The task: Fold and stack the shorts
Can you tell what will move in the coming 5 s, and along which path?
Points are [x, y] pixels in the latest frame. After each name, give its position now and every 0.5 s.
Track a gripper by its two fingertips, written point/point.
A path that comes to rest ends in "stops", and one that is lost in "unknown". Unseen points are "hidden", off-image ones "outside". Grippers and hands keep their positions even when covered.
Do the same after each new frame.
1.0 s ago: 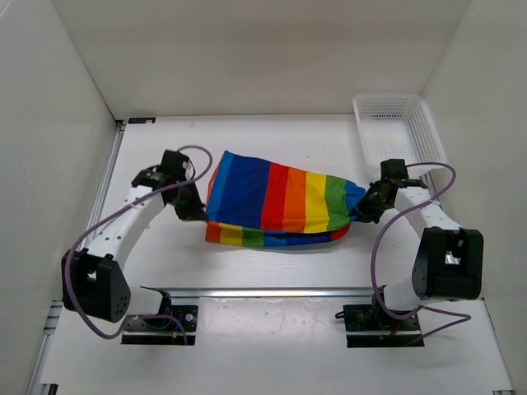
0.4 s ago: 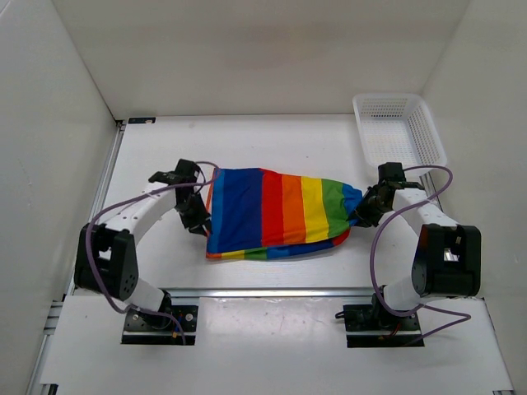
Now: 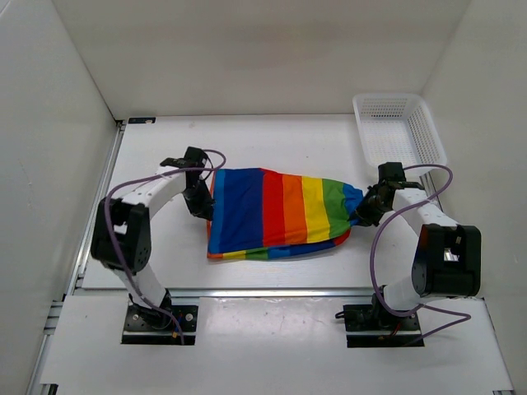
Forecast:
rainbow striped shorts: [276, 213] [282, 212] [266, 208] [259, 213] [250, 216] [244, 215] [243, 214] [240, 213] stops
robot's left gripper: [211, 219]/[211, 219] [218, 221]/[218, 221] [220, 221]/[220, 221] [221, 221]/[221, 221] [222, 221]/[222, 221] [196, 185]/[201, 182] [217, 186]/[218, 186] [228, 190]/[228, 190] [221, 193]/[221, 193] [219, 184]/[220, 183] [223, 218]/[223, 218]
robot's right gripper: [350, 221]/[352, 222] [356, 213]/[358, 215] [300, 175]/[303, 175] [249, 203]/[252, 202] [237, 205]/[240, 204] [220, 197]/[242, 187] [277, 190]/[292, 189] [288, 186]/[289, 186] [259, 184]/[259, 184] [266, 176]/[266, 176] [261, 226]/[261, 226]

